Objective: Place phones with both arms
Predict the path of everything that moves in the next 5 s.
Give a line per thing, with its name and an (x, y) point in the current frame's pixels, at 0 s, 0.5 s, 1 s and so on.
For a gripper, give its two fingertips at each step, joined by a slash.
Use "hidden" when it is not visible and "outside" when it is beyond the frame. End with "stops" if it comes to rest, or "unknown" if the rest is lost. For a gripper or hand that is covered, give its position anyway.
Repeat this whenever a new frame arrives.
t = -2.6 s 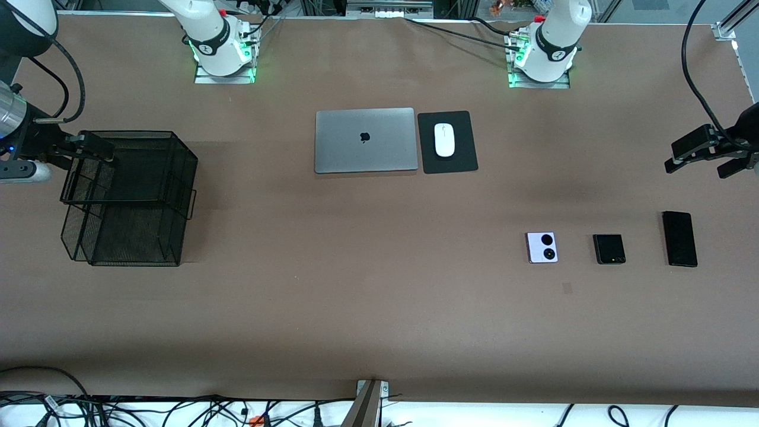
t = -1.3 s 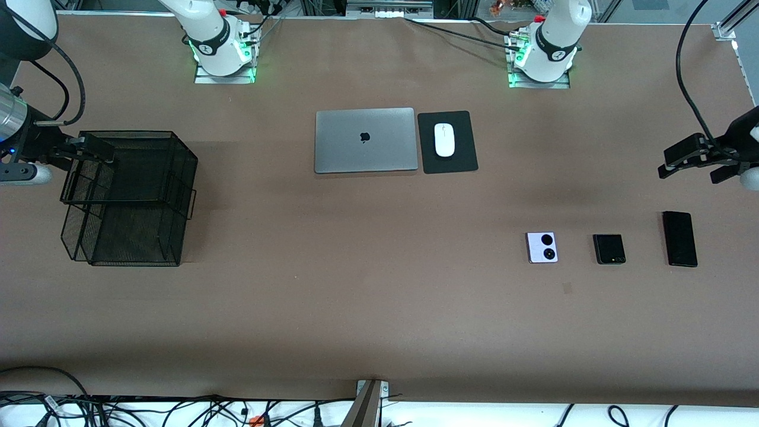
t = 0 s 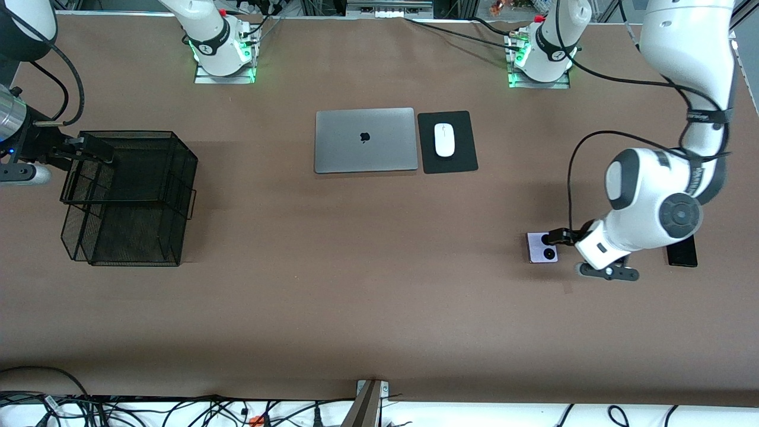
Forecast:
lilac folded flip phone: (542, 247) (542, 247) (542, 247) (542, 247) (542, 247) (542, 247) (542, 247) (542, 247) (544, 254) (532, 250) (501, 249)
robot's left gripper: (551, 242)/(585, 246) (535, 240)/(566, 243) (529, 242)/(560, 245) (528, 245)/(558, 247) (528, 245)/(557, 248) (526, 246)/(556, 248) (525, 247)/(555, 248) (527, 247)/(552, 249) (535, 256)/(562, 257) (512, 250)/(542, 250) (487, 248)/(518, 246)

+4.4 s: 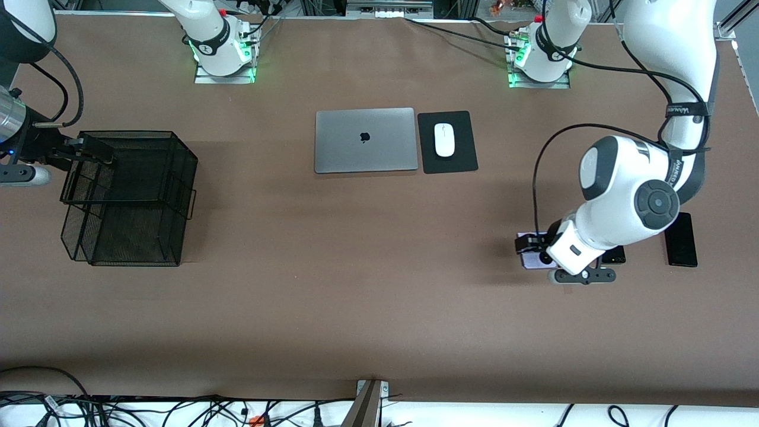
lilac folded flip phone: (536, 250) (509, 249) (462, 248) (426, 248) hidden hidden hidden hidden hidden (356, 237) (356, 237)
robot's left gripper: (518, 250)/(548, 250) (491, 249)/(522, 247) (461, 249)/(492, 248) (397, 245)/(428, 243) (348, 230)/(377, 230) (337, 226)/(365, 227) (331, 217)/(358, 218) (330, 222)/(356, 222) (336, 230)/(362, 229) (339, 237)/(370, 236) (344, 250)/(378, 247)

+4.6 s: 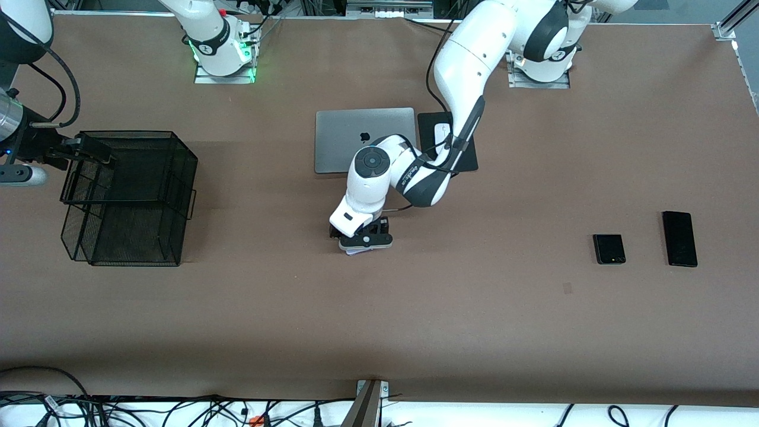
lilac folded flip phone: (356, 237) (356, 237) (356, 237) (356, 237) (356, 237) (356, 237) (356, 237) (356, 237) (356, 237) (354, 237) (253, 227)
robot's left gripper: (340, 239)/(371, 238) (364, 260)/(399, 254) (496, 265)/(537, 257) (616, 253)/(656, 251) (612, 251)/(648, 250) (604, 250)/(638, 249) (602, 249)/(636, 247) (602, 250)/(635, 248) (603, 251)/(635, 249) (600, 249)/(632, 247) (597, 250)/(628, 248)
robot's right gripper: (68, 167)/(111, 166) (71, 168)/(114, 167) (144, 194)/(183, 188) (248, 225)/(284, 220) (311, 244)/(344, 241) (316, 254)/(348, 250) (331, 246)/(362, 240) (338, 246)/(368, 239) (342, 243)/(372, 235) (343, 243)/(369, 237) (259, 238)/(291, 238)

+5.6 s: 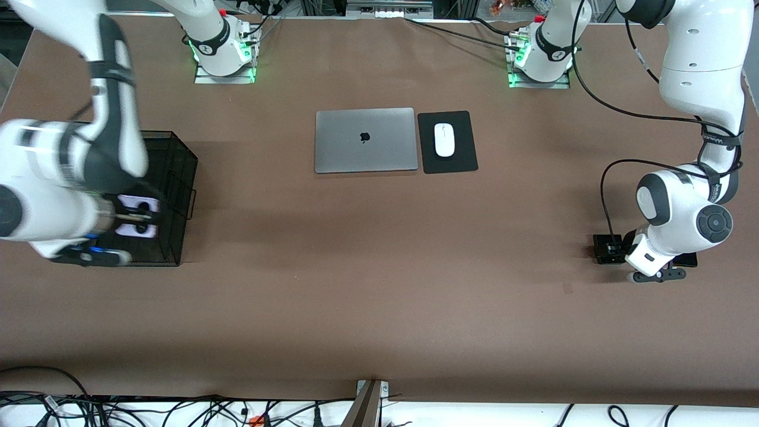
lilac folded flip phone: (138, 216) (83, 174) (101, 168) (103, 169) (106, 170) (106, 170) (106, 170) (106, 170) (106, 170) (106, 170) hidden
small black folded flip phone: (608, 249) (608, 249) (610, 254) (537, 260) (463, 266) (386, 250) (362, 241) stops
robot's left gripper: (596, 255)/(626, 252) (593, 253)/(622, 250) (596, 257)/(621, 255) (575, 273)/(605, 271) (453, 269)/(482, 264) (368, 255)/(394, 250) (348, 242)/(374, 240) (346, 239)/(371, 237) (346, 246)/(377, 243) (398, 279)/(432, 268) (542, 286)/(579, 274)
robot's right gripper: (120, 213)/(155, 217) (71, 172)/(102, 176) (90, 166)/(118, 170) (83, 169)/(115, 171) (46, 185)/(88, 184) (97, 210)/(139, 208) (133, 216)/(171, 216) (135, 216)/(172, 217) (141, 215)/(179, 217) (143, 216)/(181, 218) (215, 237)/(252, 233)

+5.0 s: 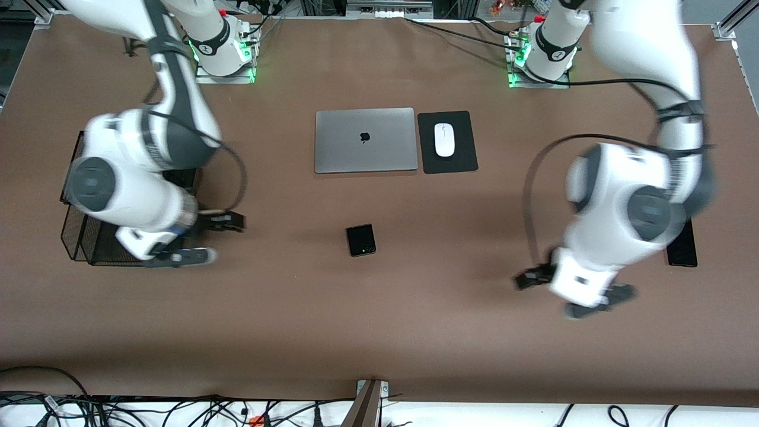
small black folded flip phone: (361, 240) (361, 240) (361, 240) (361, 240) (361, 240) (330, 244) (212, 247) (133, 243) (135, 236) (141, 235) (144, 235)
long black smartphone: (680, 238) (680, 238) (680, 238) (680, 238) (680, 238) (680, 238) (680, 238) (682, 243) (684, 253) (620, 257) (511, 245)
robot's left gripper: (528, 285)/(564, 273) (654, 270)/(692, 267) (712, 244)/(748, 246) (687, 247)/(719, 249) (673, 241)/(704, 244) (672, 239)/(702, 243) (666, 237)/(696, 240) (666, 238)/(692, 240) (672, 251)/(698, 255) (617, 258)/(646, 260) (493, 240)/(522, 239)
robot's right gripper: (206, 234)/(243, 231) (298, 250)/(332, 246) (339, 246)/(370, 243) (348, 242)/(378, 238) (350, 241)/(375, 238) (319, 244)/(347, 246) (209, 236)/(239, 243) (97, 236)/(127, 240) (123, 231)/(150, 234) (123, 230)/(153, 234) (108, 237)/(143, 239)

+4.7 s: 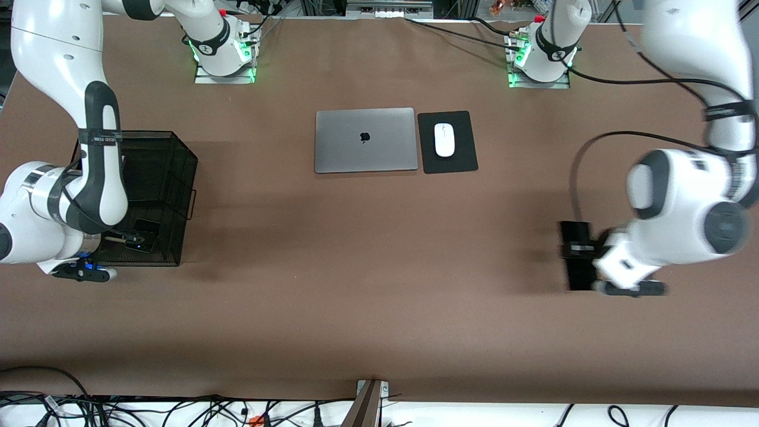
long black smartphone: (578, 255) (462, 238) (394, 238) (377, 238) stops
robot's left gripper: (559, 253)/(589, 254) (443, 237)/(471, 235) (377, 236)/(403, 235) (361, 235)/(386, 233) (356, 238)/(385, 235) (371, 259)/(403, 253) (492, 275)/(533, 270) (602, 256)/(647, 258) (655, 226)/(700, 232) (649, 212)/(697, 219) (638, 198)/(686, 202)
robot's right gripper: (119, 232)/(152, 236) (95, 239)/(132, 239) (89, 234)/(128, 233) (108, 236)/(148, 233) (109, 236)/(149, 233) (120, 237)/(159, 232) (137, 237)/(176, 231) (200, 233)/(238, 229) (300, 252)/(334, 253) (357, 237)/(388, 232) (354, 240)/(384, 235)

